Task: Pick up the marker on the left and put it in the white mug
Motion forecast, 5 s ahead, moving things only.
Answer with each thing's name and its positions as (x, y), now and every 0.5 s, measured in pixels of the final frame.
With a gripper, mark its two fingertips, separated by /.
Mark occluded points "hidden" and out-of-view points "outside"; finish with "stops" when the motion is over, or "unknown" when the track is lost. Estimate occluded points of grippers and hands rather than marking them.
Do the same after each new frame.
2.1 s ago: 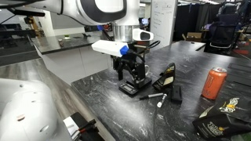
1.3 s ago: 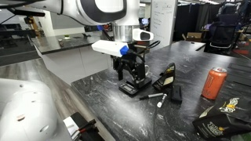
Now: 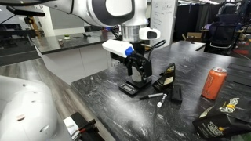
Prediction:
small black coffee bag: (165, 78) (165, 78) (165, 78) (166, 78) (166, 78) (167, 78) (170, 77) (172, 76) stops
gripper: (144, 83)/(131, 76) (154, 85)/(143, 76) (157, 90)/(149, 80) (157, 94)/(150, 83) (158, 95)/(152, 85) (162, 97)/(156, 87) (173, 92)/(165, 83) (166, 93)/(158, 83) (161, 87)/(153, 77) (155, 88)/(147, 79) (153, 96)/(146, 86)

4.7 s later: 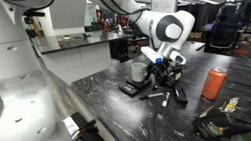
grey marker with black cap: (151, 96) (151, 96) (151, 96) (151, 96) (152, 97) (152, 93) (151, 82) (151, 69) (148, 60) (146, 60) (145, 60)
gripper: (154, 91)/(146, 81) (155, 98)/(148, 87) (157, 99)/(151, 90) (157, 99)/(154, 95) (156, 98)/(155, 96) (156, 93)/(155, 92) (157, 81)/(156, 80) (157, 64)/(156, 64) (152, 56)/(150, 55) (147, 54)/(145, 54) (148, 56)/(147, 56)

